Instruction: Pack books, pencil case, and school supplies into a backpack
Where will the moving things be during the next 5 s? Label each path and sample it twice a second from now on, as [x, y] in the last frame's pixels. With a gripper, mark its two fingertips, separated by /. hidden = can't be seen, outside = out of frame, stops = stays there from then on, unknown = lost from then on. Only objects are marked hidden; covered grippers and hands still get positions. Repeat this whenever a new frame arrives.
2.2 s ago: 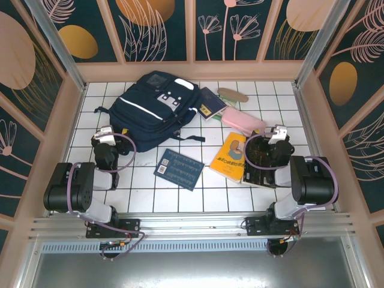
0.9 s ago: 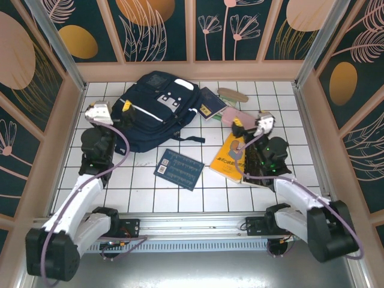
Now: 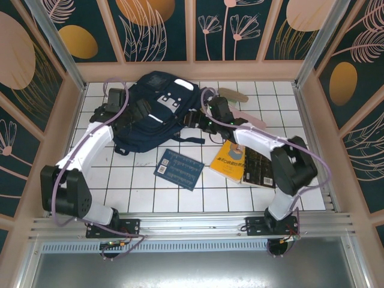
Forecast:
navy backpack: [154, 111] [154, 111] [151, 111] [147, 110] [146, 110] [146, 110] [145, 109] [144, 109] stops
robot's left gripper: [128, 118]/[146, 107] [130, 142]/[146, 132] [137, 145]/[151, 139] [142, 150]/[154, 143] [141, 151]/[154, 143] [145, 152]/[157, 144] [145, 147]/[157, 139] [152, 145]/[163, 137] [155, 130]/[166, 124] [154, 129]/[166, 123] [155, 126]/[165, 122]
robot's right gripper: [186, 121]/[201, 124] [186, 112]/[197, 120] [185, 114]/[188, 118] [179, 124]/[179, 124] [176, 122]/[177, 122] [175, 118]/[175, 118] [173, 112]/[173, 112] [170, 109]/[170, 109] [167, 107]/[167, 107] [166, 106]/[166, 106] [165, 103]/[166, 103]

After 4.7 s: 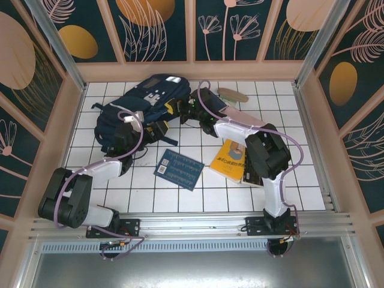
robot's left gripper: [156, 127]/[167, 123] [154, 126]/[162, 123] [155, 128]/[159, 126] [154, 129]/[154, 128] [153, 135]/[161, 131] [153, 133]/[161, 129] [154, 139]/[163, 135] [157, 138]/[166, 134] [159, 129]/[166, 126] [158, 126]/[161, 125] [157, 131]/[158, 131]

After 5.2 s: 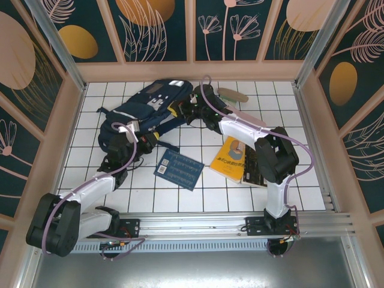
navy backpack: [144, 114] [145, 117] [144, 120] [143, 122] [140, 124] [141, 124] [136, 124] stops
robot's left gripper: [157, 134]/[157, 134] [158, 145]/[158, 144] [158, 155]/[159, 154] [158, 160]/[158, 159] [157, 158]/[158, 158] [158, 154]/[158, 154] [150, 154]/[156, 151] [150, 157]/[157, 153] [149, 157]/[157, 153] [150, 153]/[156, 150] [150, 149]/[154, 147]
robot's right gripper: [169, 108]/[169, 108] [174, 118]/[174, 118] [175, 129]/[177, 131] [167, 133]/[174, 144] [164, 138]/[170, 149] [164, 139]/[170, 150] [159, 140]/[159, 140] [159, 140]/[159, 141] [156, 134]/[156, 134] stops

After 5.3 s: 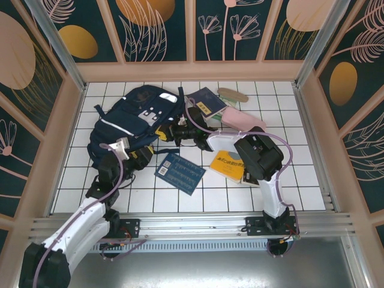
navy backpack: [136, 122] [135, 121] [134, 120] [134, 121] [135, 121] [138, 118] [143, 118] [150, 119] [156, 121] stops
robot's left gripper: [144, 150]/[151, 148] [141, 156]/[148, 153] [139, 150]/[146, 150] [139, 140]/[146, 143] [138, 144]/[148, 146] [142, 140]/[152, 141] [141, 125]/[155, 123] [138, 136]/[153, 131] [140, 146]/[153, 137] [138, 144]/[148, 131] [138, 134]/[145, 121]
robot's right gripper: [156, 133]/[156, 134] [151, 121]/[151, 122] [152, 120]/[152, 121] [151, 119]/[151, 119] [152, 119]/[153, 119] [155, 118]/[155, 118] [166, 117]/[166, 117] [179, 126]/[179, 126] [182, 130]/[182, 131] stops

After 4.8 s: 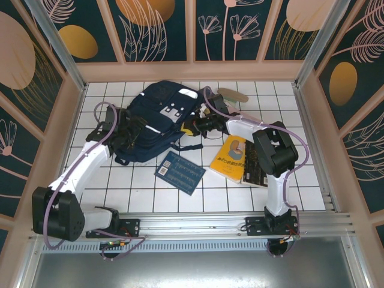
navy backpack: [156, 121] [156, 121] [156, 121] [158, 121] [158, 121] [157, 119] [162, 120] [164, 123] stops
robot's left gripper: [135, 138]/[144, 124] [139, 136]/[146, 123] [134, 133]/[144, 122] [148, 124]/[165, 129] [163, 132]/[163, 132] [158, 119]/[159, 119] [168, 117]/[168, 117] [168, 115]/[168, 115] [164, 112]/[165, 112] [166, 110]/[166, 110] [160, 110]/[168, 108]
robot's right gripper: [181, 130]/[182, 131] [181, 130]/[181, 131] [181, 130]/[182, 131] [182, 124]/[182, 124] [183, 123]/[183, 124] [185, 116]/[193, 119] [186, 151]/[192, 144] [185, 152]/[189, 145] [185, 144]/[190, 139] [185, 141]/[190, 136] [191, 142]/[196, 137]

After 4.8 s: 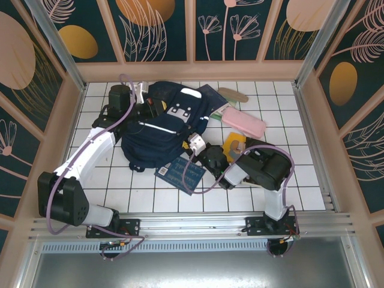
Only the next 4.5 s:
navy notebook with yellow label: [208, 101] [208, 101] [208, 101] [207, 98] [206, 95] [205, 92] stops
robot's left gripper: [165, 105]/[166, 105] [163, 127]/[180, 131] [156, 138]/[174, 146] [168, 134]/[169, 134] [168, 124]/[169, 124] [170, 124]/[171, 124] [170, 128]/[171, 128] stops
robot's right gripper: [185, 142]/[190, 137] [199, 136]/[206, 131] [205, 138]/[211, 134] [204, 138]/[210, 134] [203, 139]/[207, 136] [195, 145]/[199, 140] [194, 153]/[200, 146] [192, 148]/[197, 142] [192, 144]/[195, 141] [191, 147]/[192, 146]

